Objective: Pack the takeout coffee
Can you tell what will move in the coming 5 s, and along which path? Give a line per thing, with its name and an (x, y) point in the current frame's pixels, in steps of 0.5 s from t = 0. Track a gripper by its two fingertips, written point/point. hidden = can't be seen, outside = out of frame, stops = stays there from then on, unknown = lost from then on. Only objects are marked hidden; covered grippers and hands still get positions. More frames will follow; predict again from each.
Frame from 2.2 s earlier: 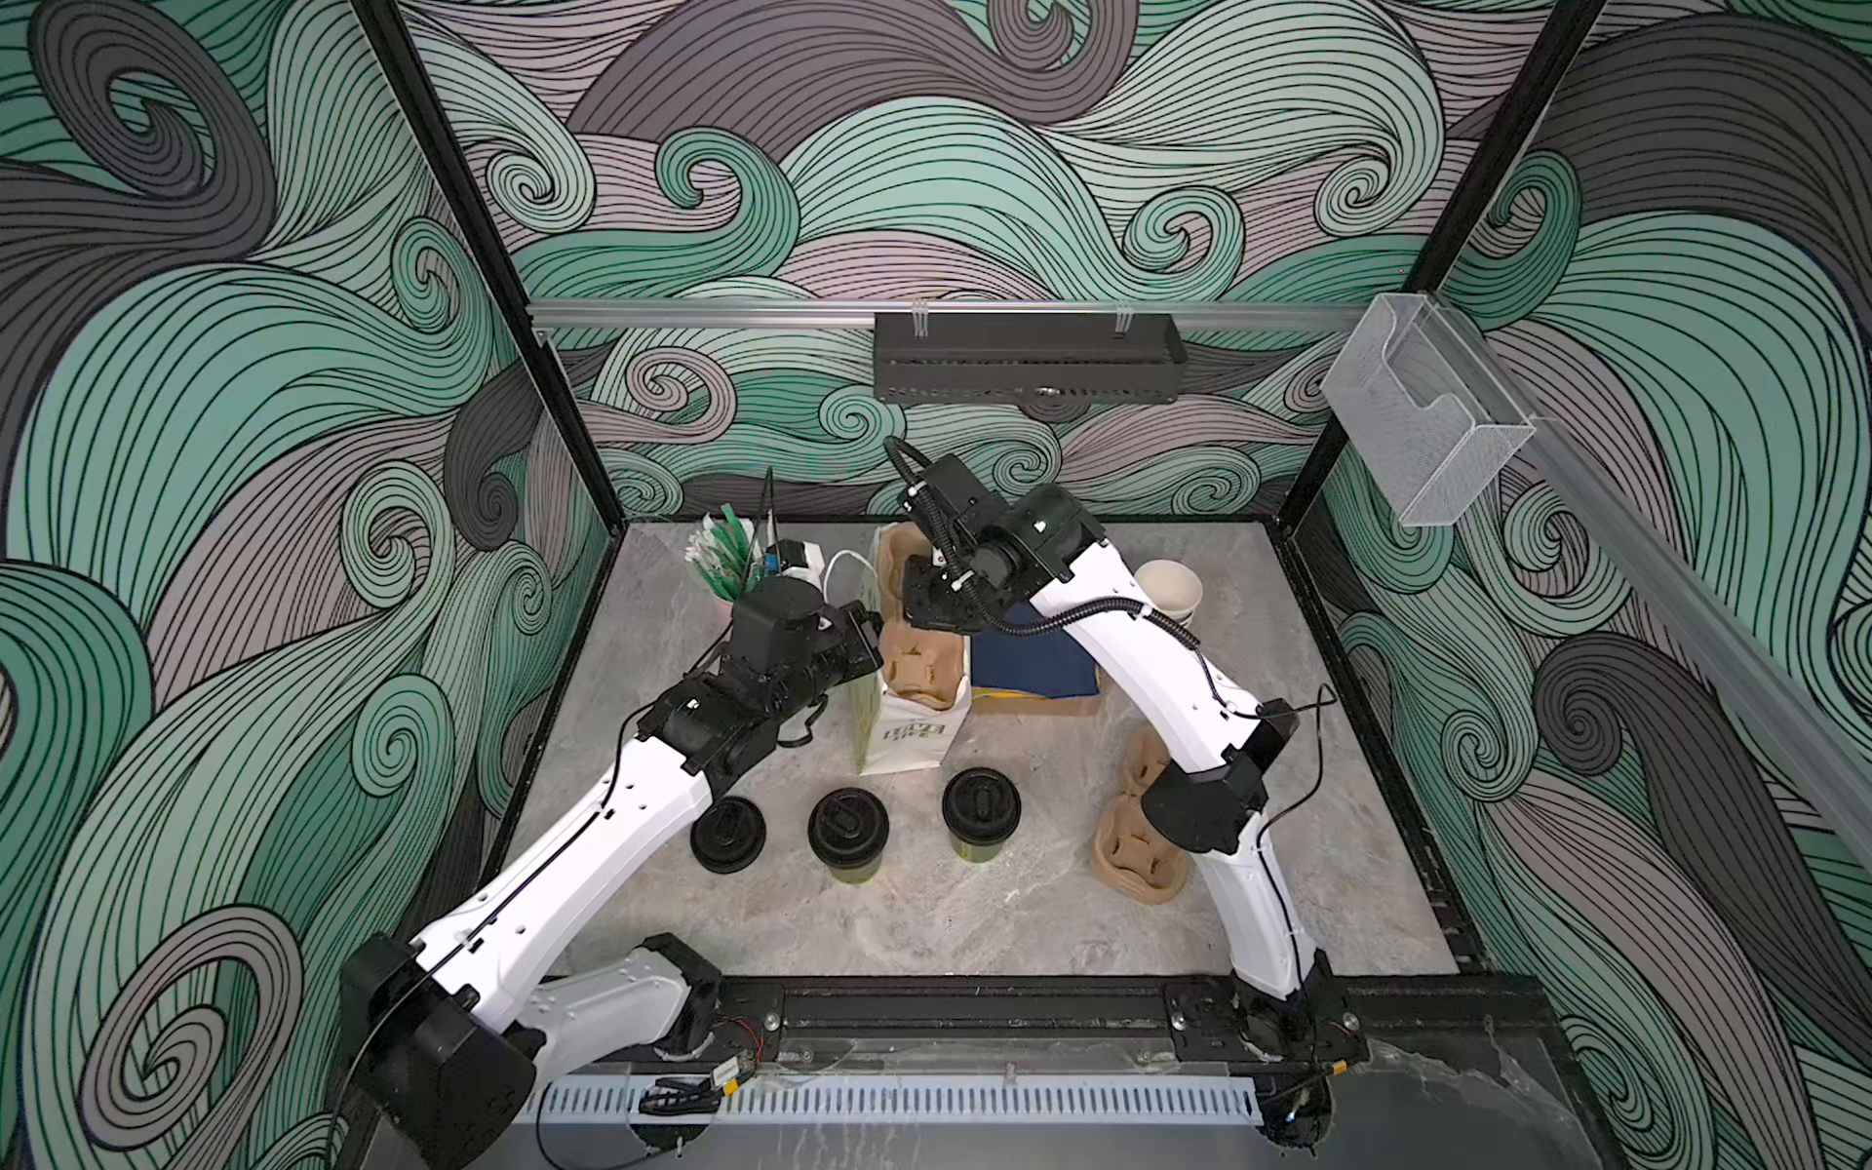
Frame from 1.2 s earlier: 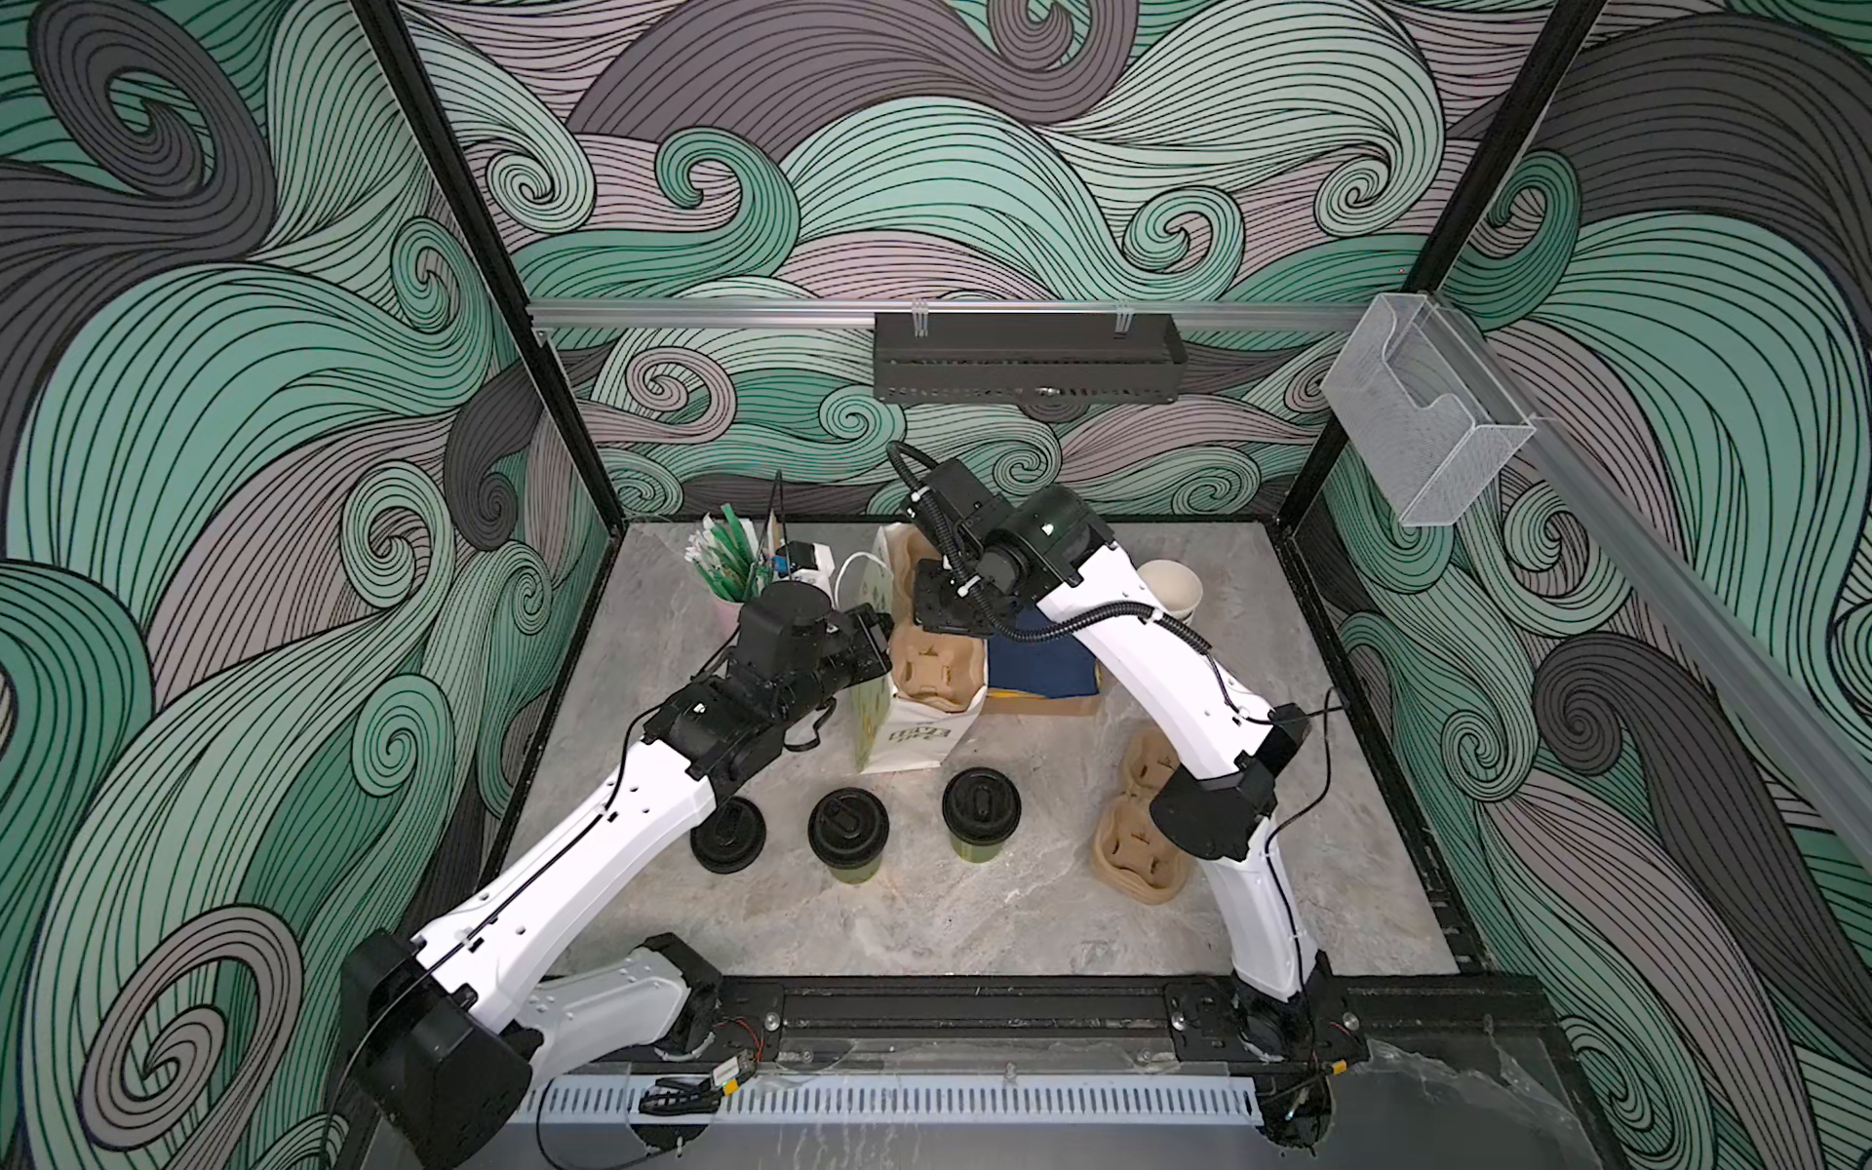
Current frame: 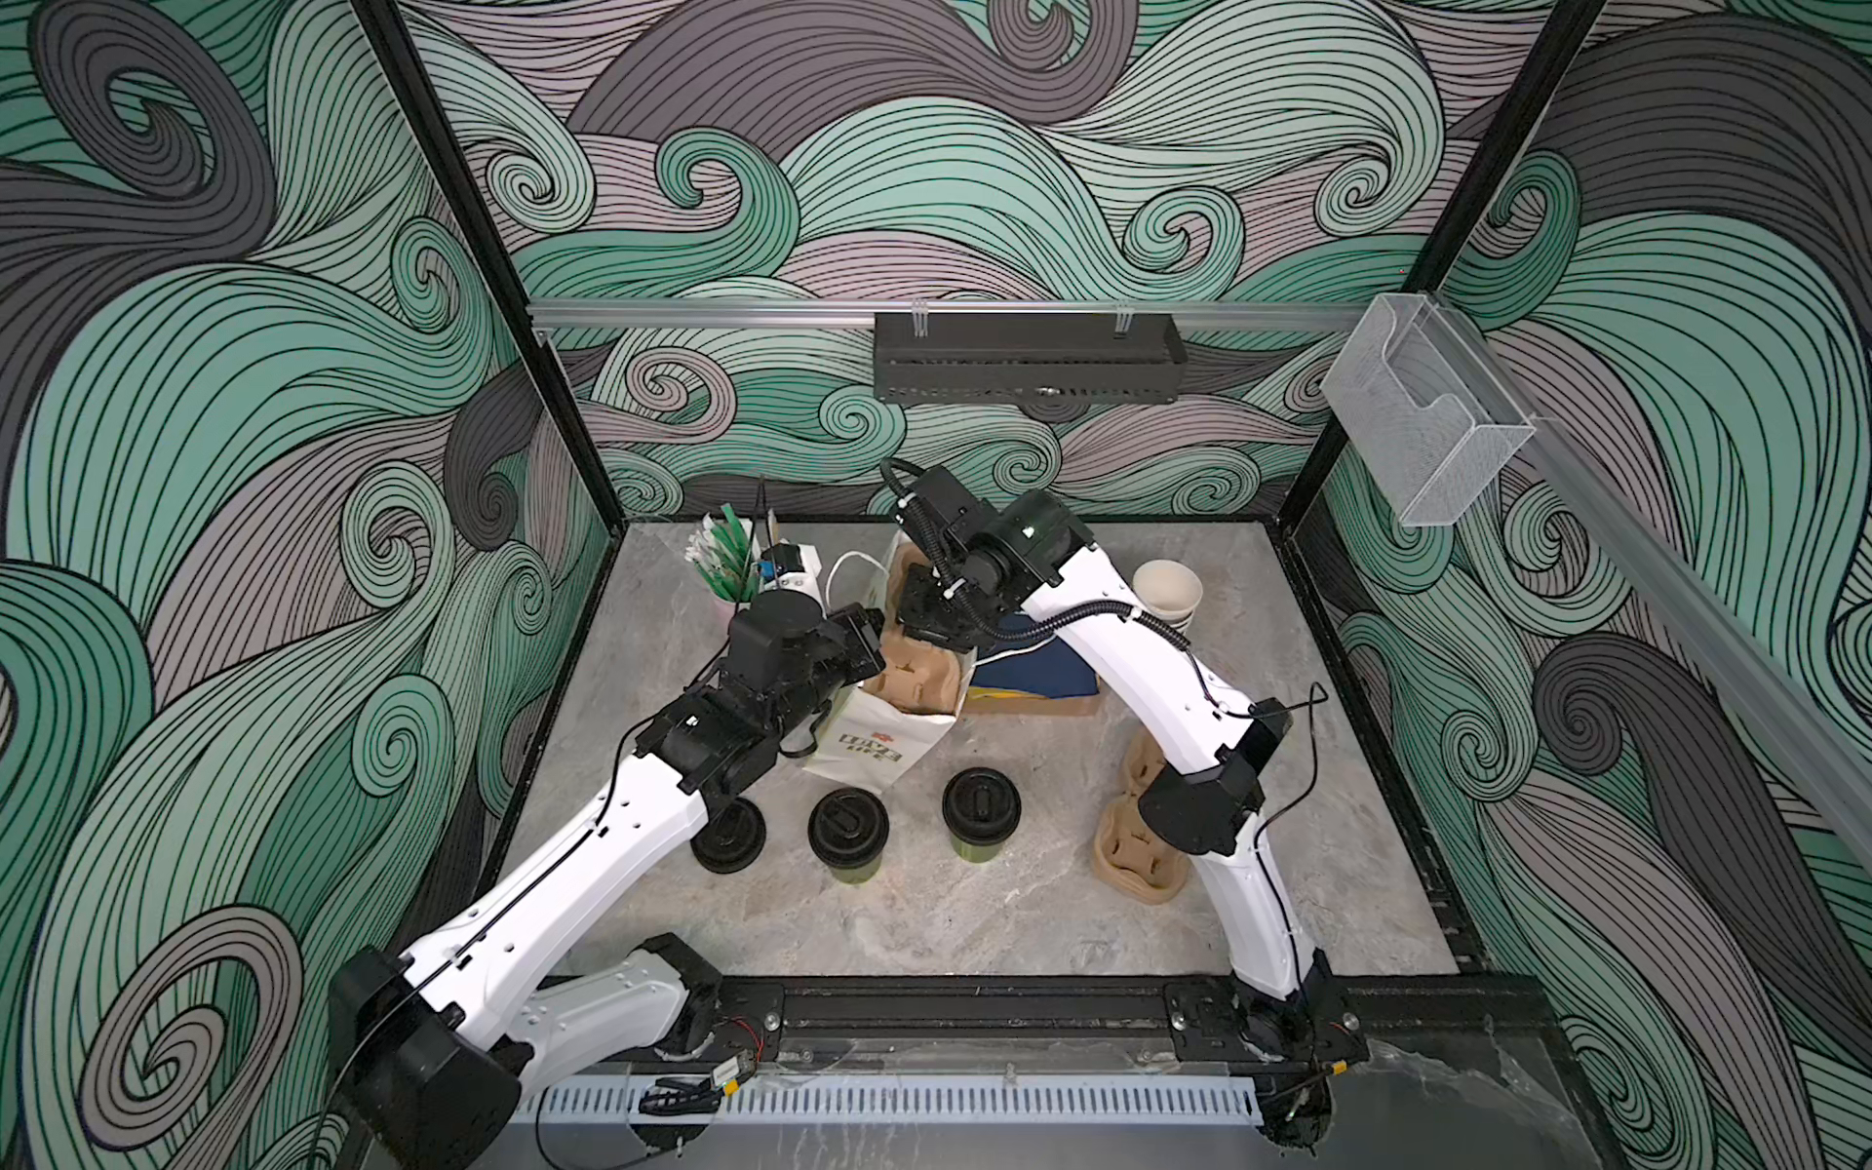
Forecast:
brown pulp cup carrier: (918, 638) (907, 646) (895, 655) (884, 661) (872, 668) (864, 668) (860, 667) (869, 666) (889, 664) stops
robot's left gripper: (881, 617)/(883, 617) (870, 622)/(872, 621) (864, 620)/(866, 619) (858, 623)/(860, 622) (853, 619)/(855, 618) (839, 627)/(853, 618) (818, 630)/(839, 619) (779, 639)/(825, 616) (767, 673)/(818, 646) (765, 648)/(826, 614) (777, 651)/(836, 616)
robot's right gripper: (909, 632)/(930, 638) (894, 637)/(913, 644) (880, 645)/(899, 652) (867, 647)/(899, 657) (876, 593)/(916, 604) (936, 654)/(983, 658) (911, 662)/(933, 664) (918, 633)/(918, 633) (944, 639)/(948, 639) (934, 634)/(978, 632) (935, 635)/(946, 635)

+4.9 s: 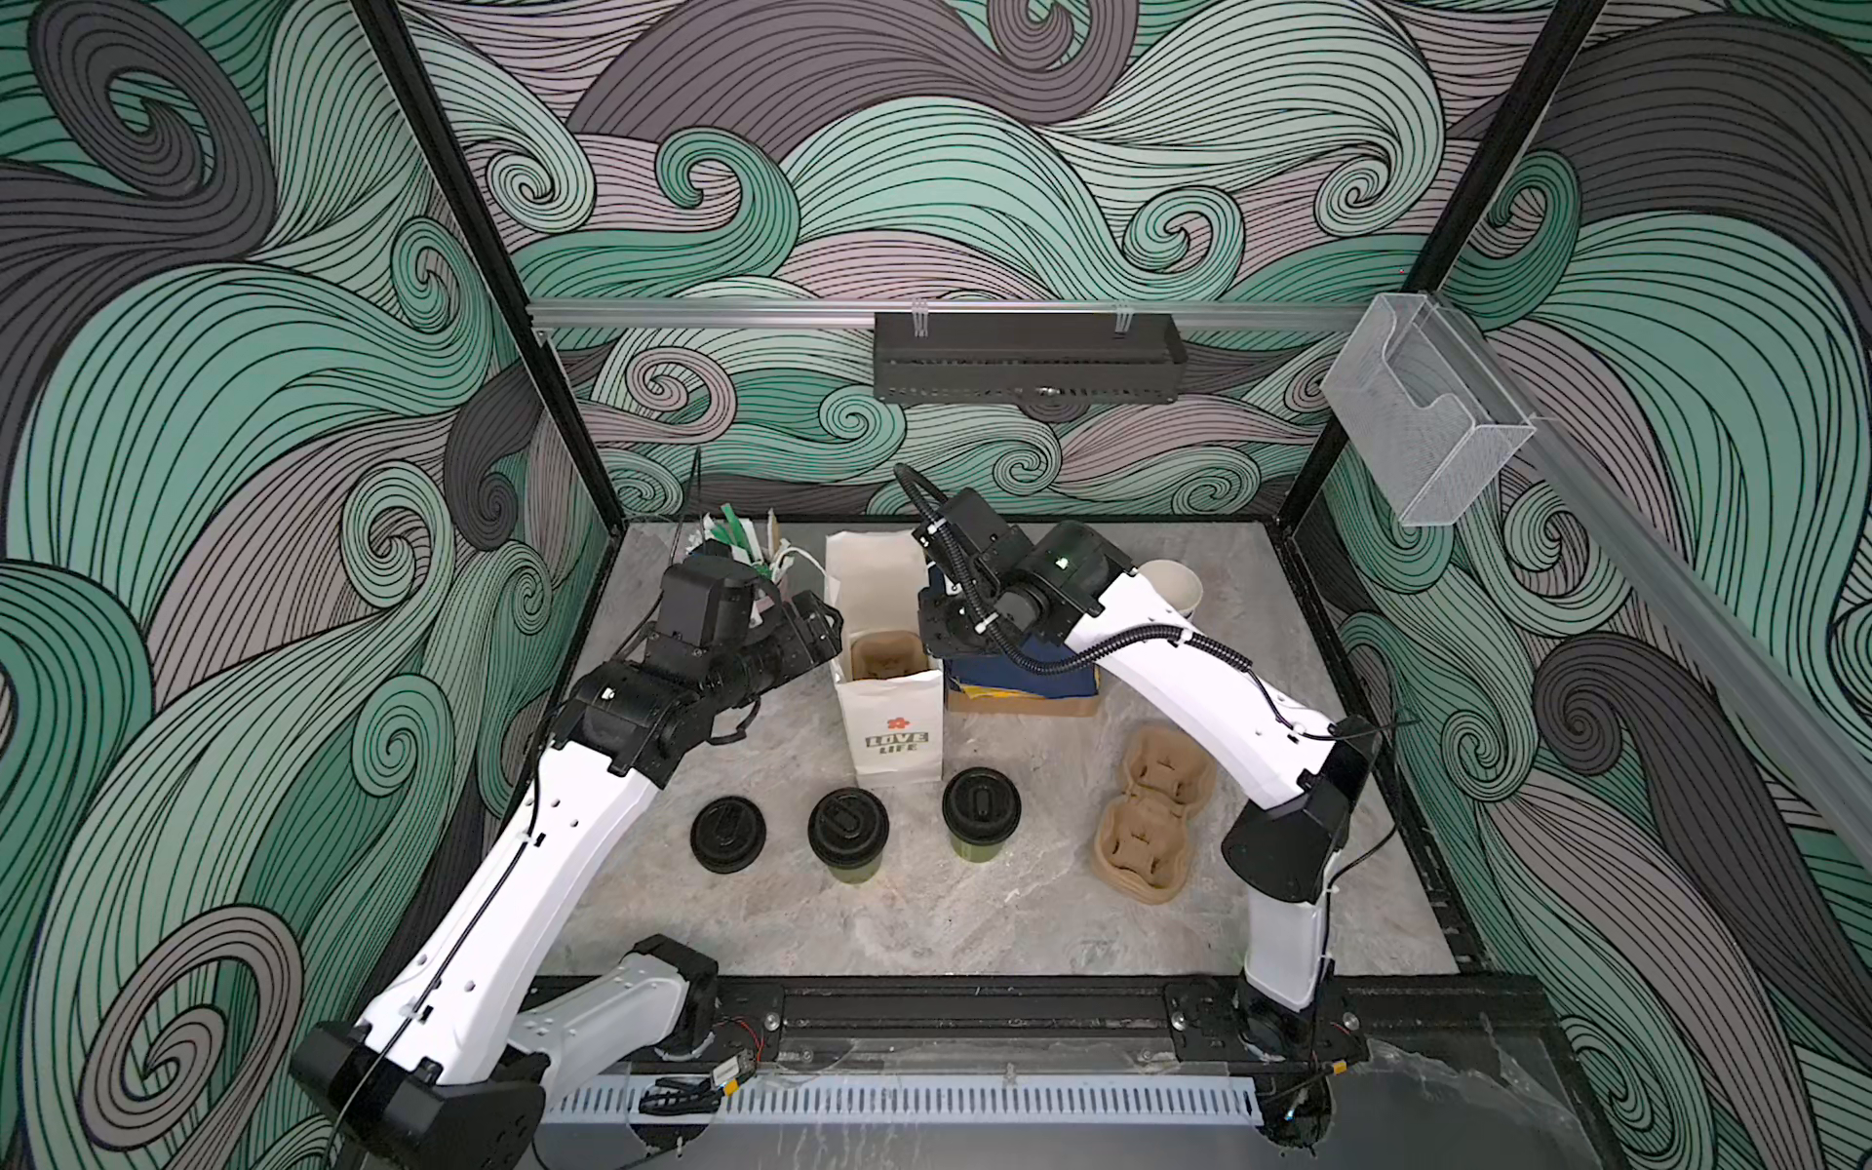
green coffee cup with black lid: (980, 813) (980, 813) (980, 813) (980, 813) (980, 813) (980, 813) (983, 814) (991, 816) (999, 818) (1004, 820) (1027, 814)
robot's right gripper: (930, 635)/(949, 634) (945, 640)/(945, 640) (971, 644)/(1001, 640) (1019, 813)/(1059, 800) (969, 806)/(1031, 789) (956, 817)/(1027, 795) (970, 817)/(1039, 795) (979, 813)/(1042, 793) stops

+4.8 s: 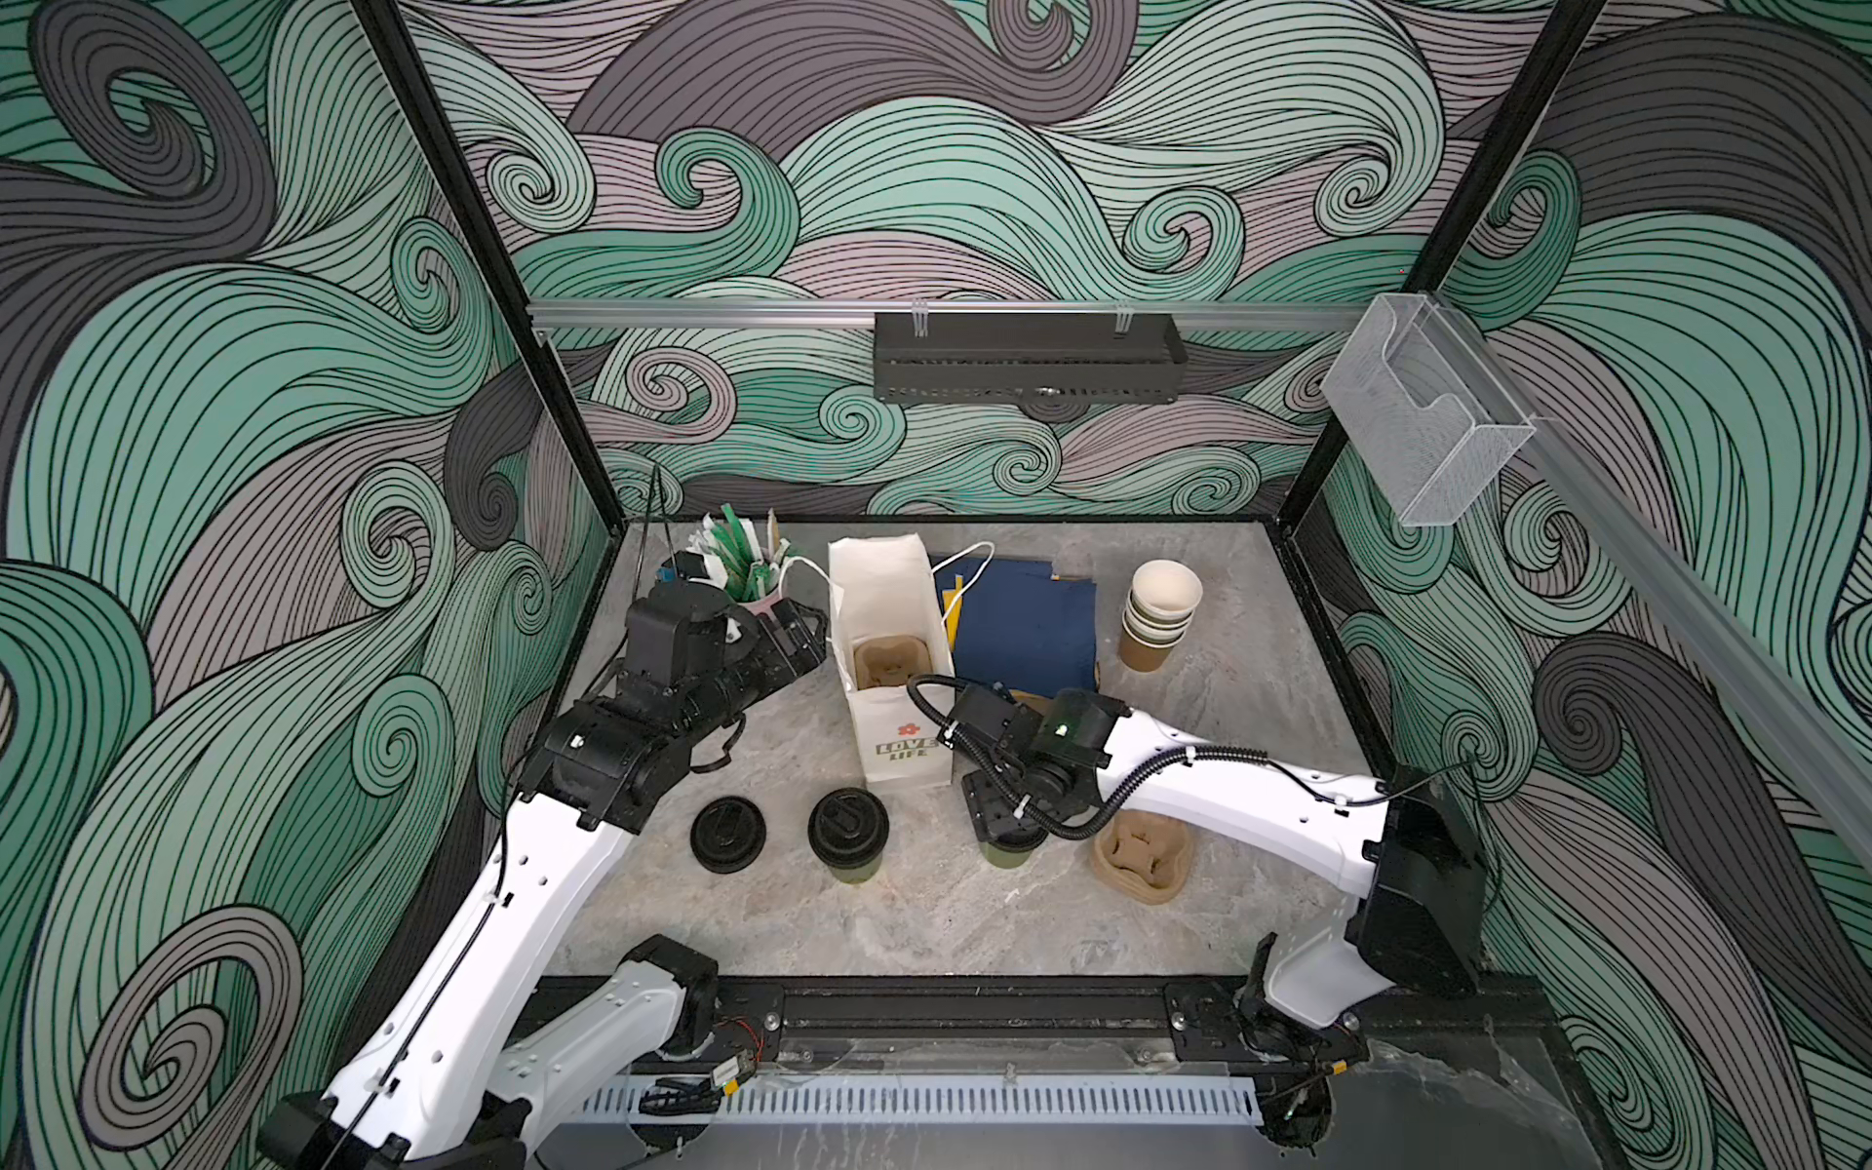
white printed paper bag: (892, 658) (892, 658) (892, 658) (893, 659) (910, 666) (936, 682) (946, 697) stops
brown pulp cup carrier: (892, 670) (892, 670) (892, 670) (893, 670) (907, 678) hidden (948, 722) stops
green coffee cup with black lid: (1006, 822) (1057, 802) (1085, 765) (1076, 705) (1069, 678) (1055, 668) (1012, 651) (986, 646) (979, 664) (970, 689) (961, 696)
robot's left gripper: (765, 651)/(822, 616) (767, 647)/(825, 611) (804, 661)/(856, 637) (840, 663)/(855, 657) (871, 669)/(873, 668) (926, 691)/(928, 690) (925, 714)/(962, 692) (847, 705)/(903, 671) (861, 681)/(892, 662) (874, 670)/(876, 669) (867, 659)/(869, 658)
robot's right gripper: (982, 815)/(1040, 799) (1041, 810)/(1102, 796) (1082, 754)/(1145, 745) (1074, 701)/(1140, 688) (1069, 671)/(1135, 653) (1070, 670)/(1133, 648) (1006, 647)/(1066, 622) (966, 641)/(1022, 611) (959, 665)/(1006, 632) (949, 702)/(991, 665) (940, 717)/(981, 675)

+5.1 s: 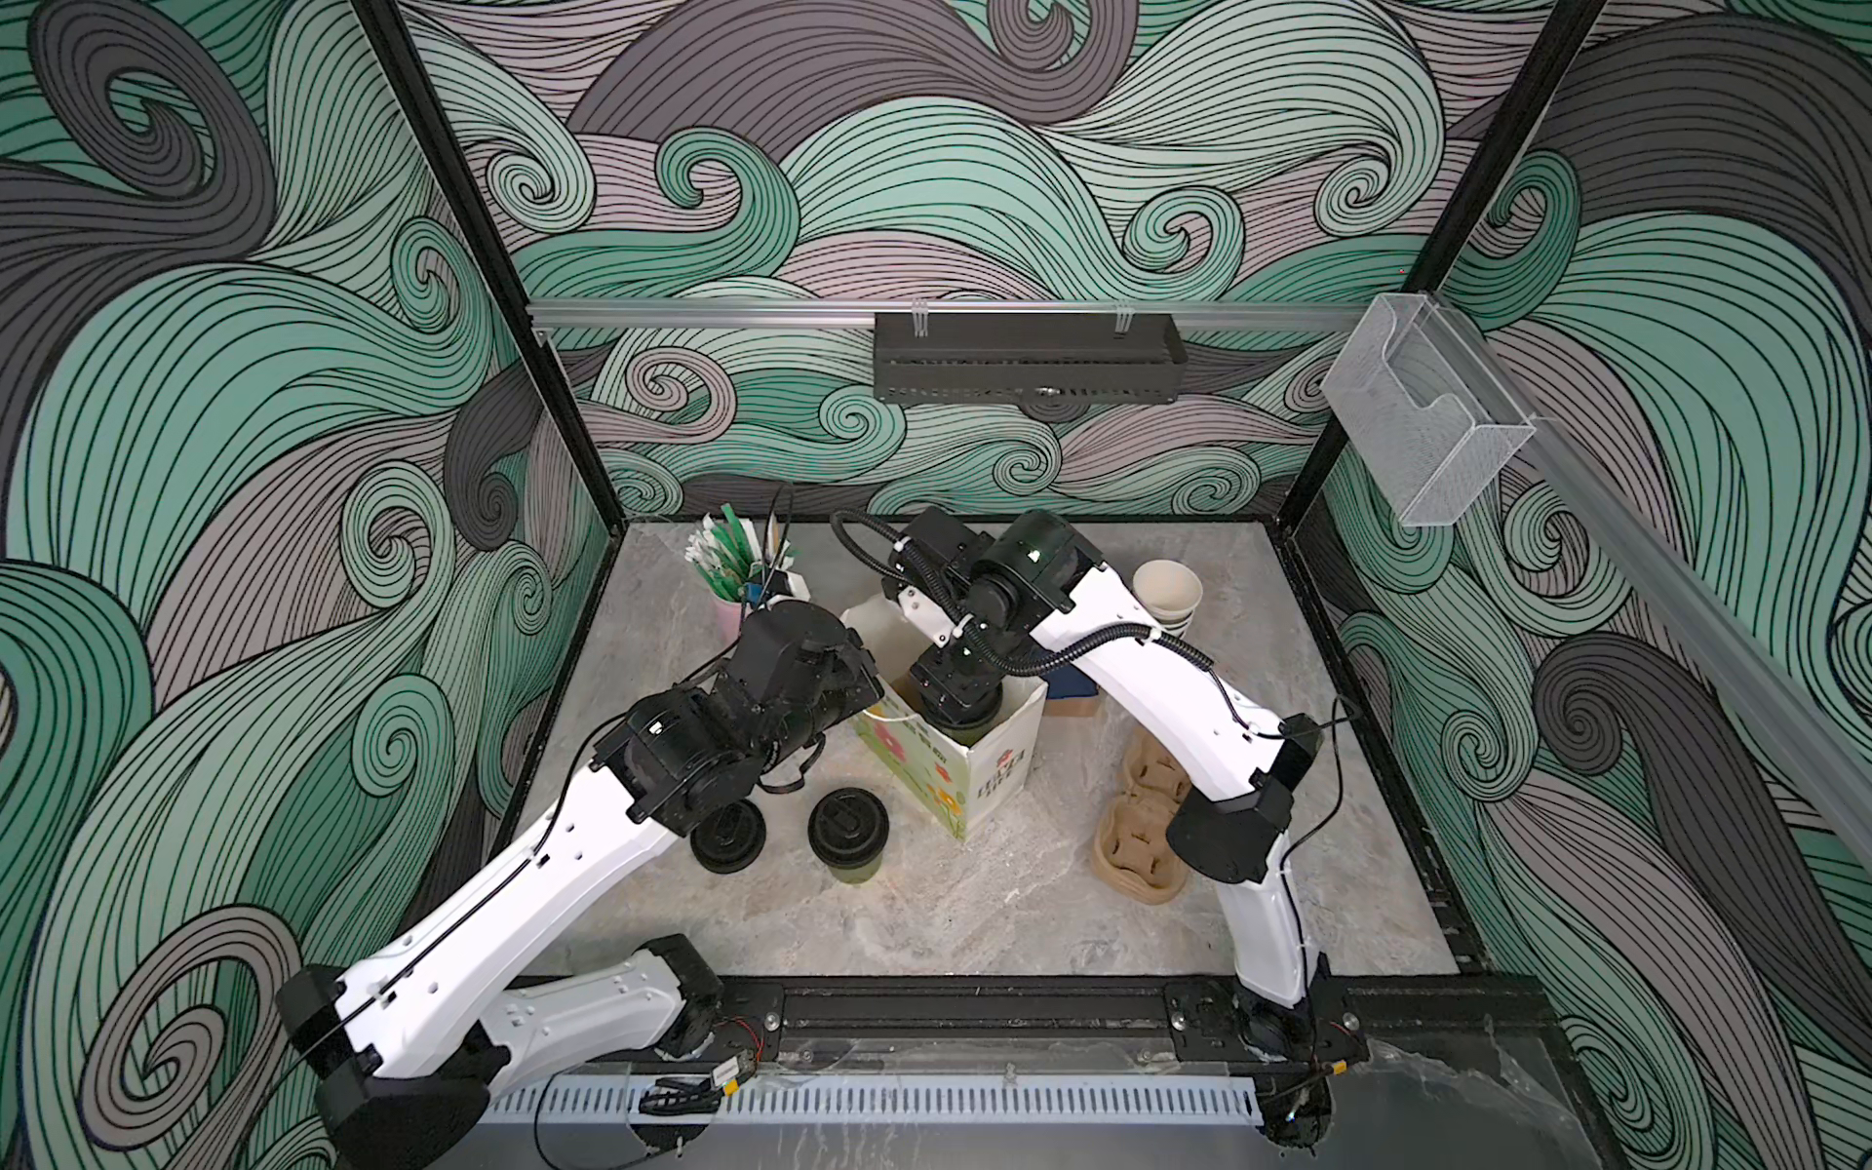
robot's right gripper: (936, 707)/(979, 666) (936, 702)/(978, 662) (932, 706)/(974, 670) (930, 721)/(971, 686) (930, 728)/(971, 694) (929, 729)/(971, 696) (930, 730)/(971, 696) (933, 726)/(975, 693) (941, 733)/(983, 700) stops

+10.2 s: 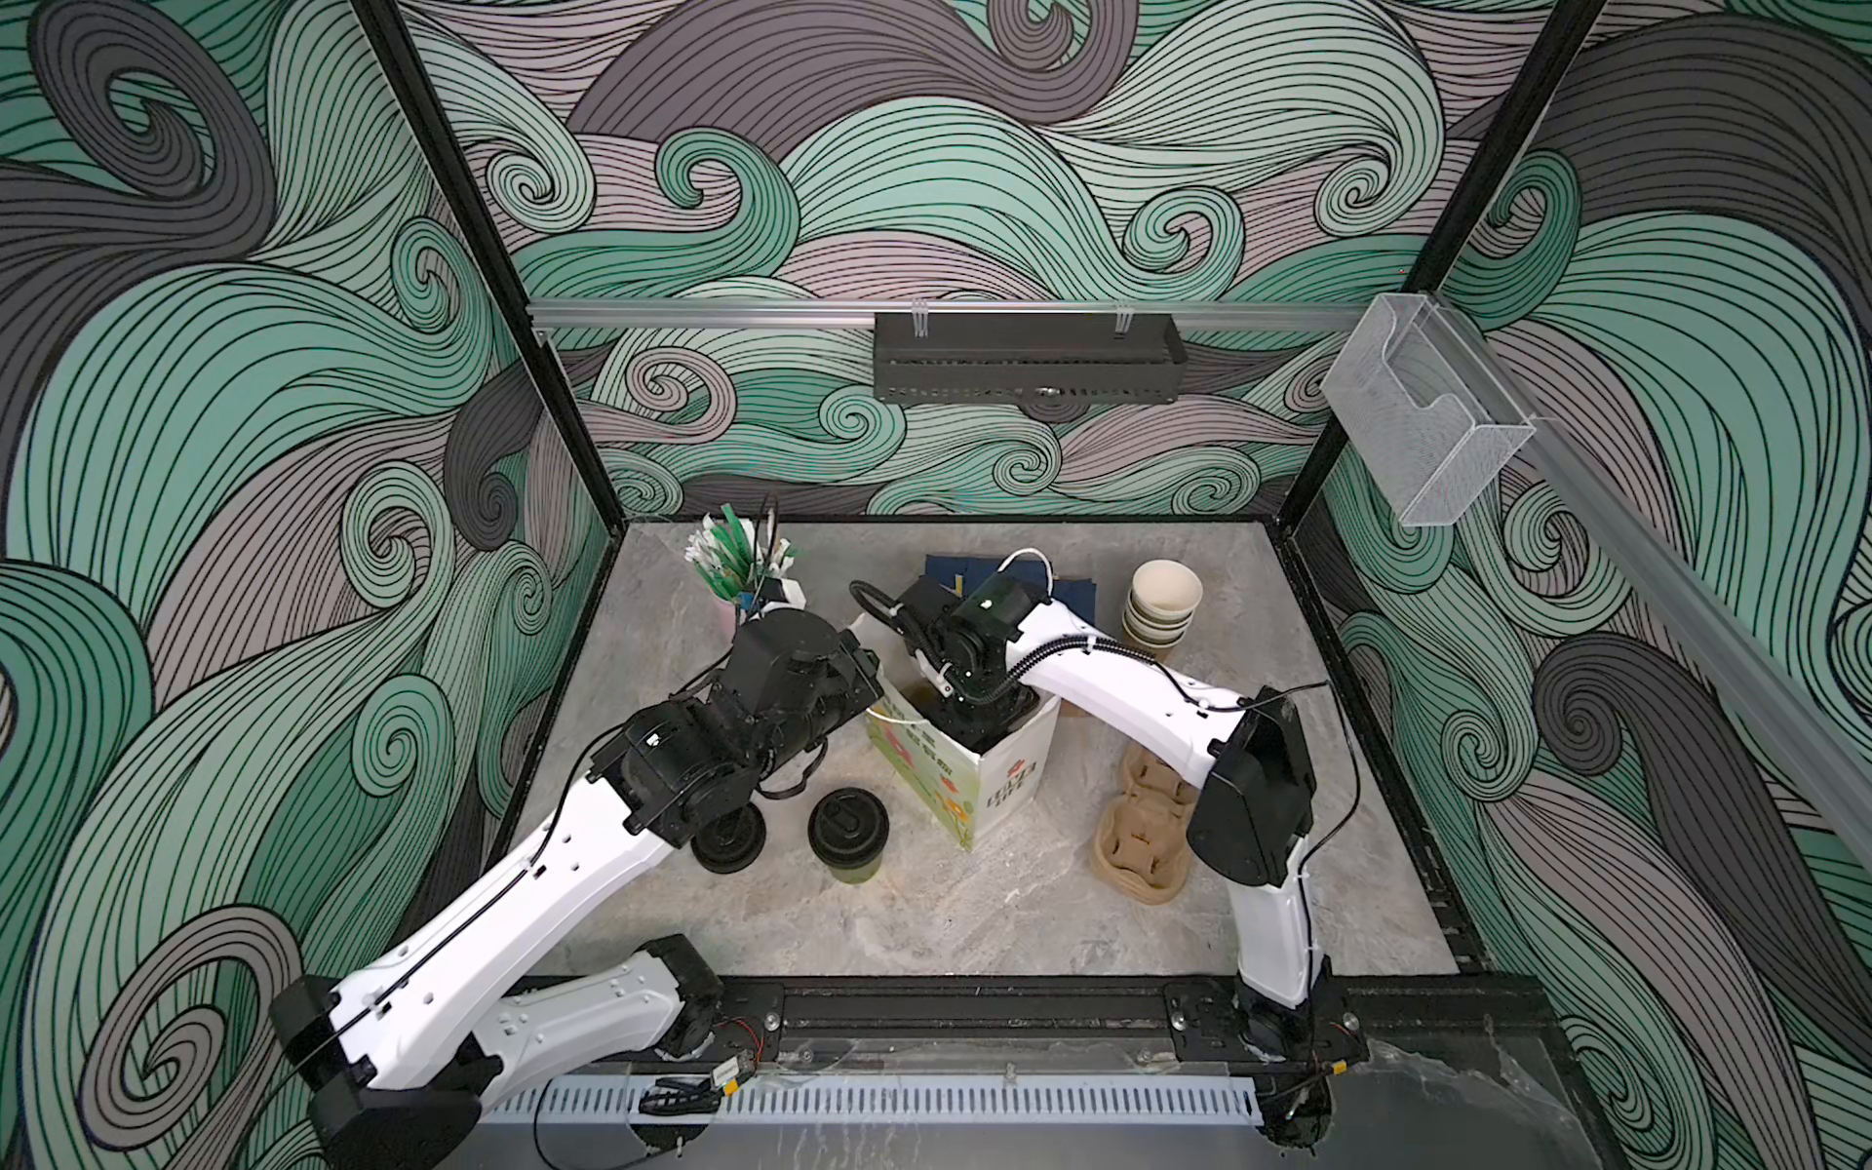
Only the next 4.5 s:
white printed paper bag: (956, 722) (954, 722) (959, 725) (954, 725) (954, 725) (954, 725) (954, 725) (950, 720) (919, 696) (851, 682)
green coffee cup with black lid: (977, 737) (974, 743) (977, 752) (969, 757) (968, 758) (968, 758) (968, 758) (966, 752) (945, 721) (889, 690)
robot's left gripper: (870, 658)/(872, 657) (870, 661)/(871, 660) (871, 663)/(873, 661) (869, 668)/(879, 661) (797, 619)/(865, 604) (867, 597)/(927, 617) (882, 581)/(923, 604) (892, 598)/(906, 605) (844, 592)/(846, 593) (745, 633)/(747, 633)
robot's right gripper: (948, 760)/(998, 722) (939, 748)/(988, 714) (934, 716)/(982, 686) (916, 667)/(968, 639) (1061, 673)/(1119, 644) (1136, 689)/(1200, 676) (1133, 690)/(1196, 679) (1128, 694)/(1191, 681) (1123, 696)/(1185, 683) (1103, 707)/(1163, 692)

